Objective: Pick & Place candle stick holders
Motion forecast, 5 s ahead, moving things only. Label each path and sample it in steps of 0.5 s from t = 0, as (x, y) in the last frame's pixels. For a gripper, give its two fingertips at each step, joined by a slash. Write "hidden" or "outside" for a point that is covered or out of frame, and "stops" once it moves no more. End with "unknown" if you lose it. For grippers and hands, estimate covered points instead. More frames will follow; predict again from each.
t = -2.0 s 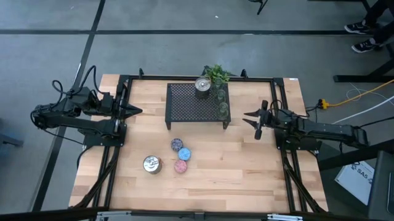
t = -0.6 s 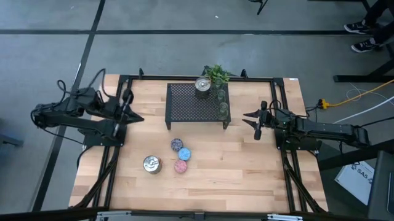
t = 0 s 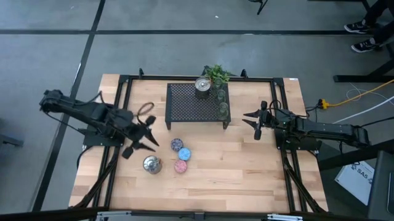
glass candle jar with silver lid: (153, 165) (153, 165) (153, 165) (154, 165) (159, 156) (159, 148) (165, 143) (174, 136) (182, 116) (189, 110) (194, 109)
robot's left gripper: (159, 147)/(156, 152) (154, 167)/(150, 173) (152, 173)/(149, 177) (154, 169)/(152, 173) (158, 159)/(158, 161) (158, 153)/(158, 154) (160, 152)/(160, 152) (171, 141)/(171, 141) (177, 122)/(177, 122) (188, 114)/(188, 114) (199, 112)/(199, 112)

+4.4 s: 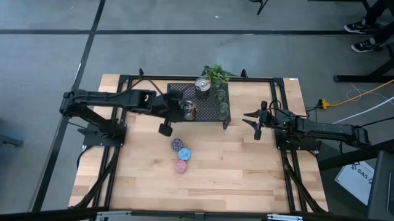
glass candle jar with silver lid: (188, 110) (193, 109) (198, 108) (203, 106) stops
robot's left gripper: (185, 116)/(185, 116) (198, 113)/(198, 113) (199, 111)/(199, 111) (202, 109)/(201, 109) (203, 108)/(202, 110) (201, 104)/(200, 108) (199, 115)/(198, 118) (190, 125)/(189, 127) (192, 129)/(192, 130) (193, 132)/(193, 132) (181, 147)/(181, 147)

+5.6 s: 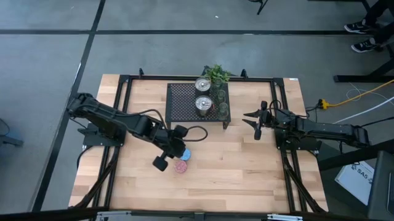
robot's left gripper: (183, 155)/(183, 155) (189, 159)/(189, 159) (185, 161)/(182, 166) (188, 166)/(182, 173) (181, 147)/(179, 153) (181, 142)/(179, 150) (178, 140)/(176, 152) (179, 139)/(177, 151) (180, 139)/(178, 151) (179, 140)/(178, 152) (174, 141)/(173, 153)

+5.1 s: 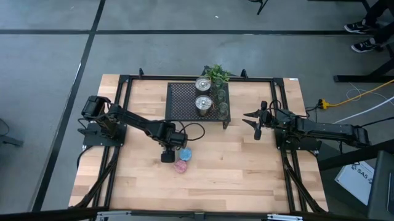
purple patterned candle tin: (169, 145) (164, 147) (161, 148) (160, 149) (160, 149) (160, 149) hidden (160, 149) stops
robot's left gripper: (173, 141)/(172, 153) (168, 143)/(168, 154) (167, 144)/(167, 153) (172, 144)/(171, 154) (177, 139)/(175, 152) (171, 136)/(169, 149) (163, 135)/(163, 149) (154, 137)/(156, 150) (160, 140)/(162, 153) (162, 142)/(164, 155) (163, 142)/(164, 154)

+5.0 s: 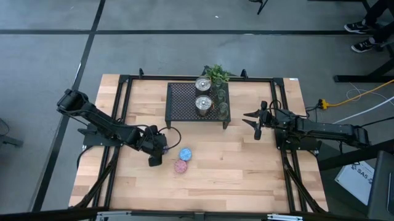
purple patterned candle tin: (162, 149) hidden hidden hidden hidden (177, 143) (181, 125) (177, 102) (178, 89) stops
robot's left gripper: (163, 142)/(164, 154) (164, 144)/(165, 156) (164, 144)/(165, 155) (167, 145)/(168, 157) (176, 147)/(174, 160) (182, 141)/(179, 154) (185, 120)/(183, 133) (180, 95)/(182, 107) (180, 85)/(184, 95) stops

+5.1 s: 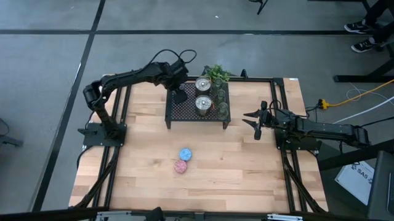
robot's left gripper: (177, 85)/(182, 95) (176, 83)/(183, 95) (175, 78)/(182, 90) (178, 93)/(182, 108) (180, 130)/(180, 147) (178, 155)/(176, 172) (181, 158)/(180, 174) (187, 148)/(189, 163) (190, 145)/(194, 159) (187, 145)/(192, 158) (181, 148)/(187, 160)

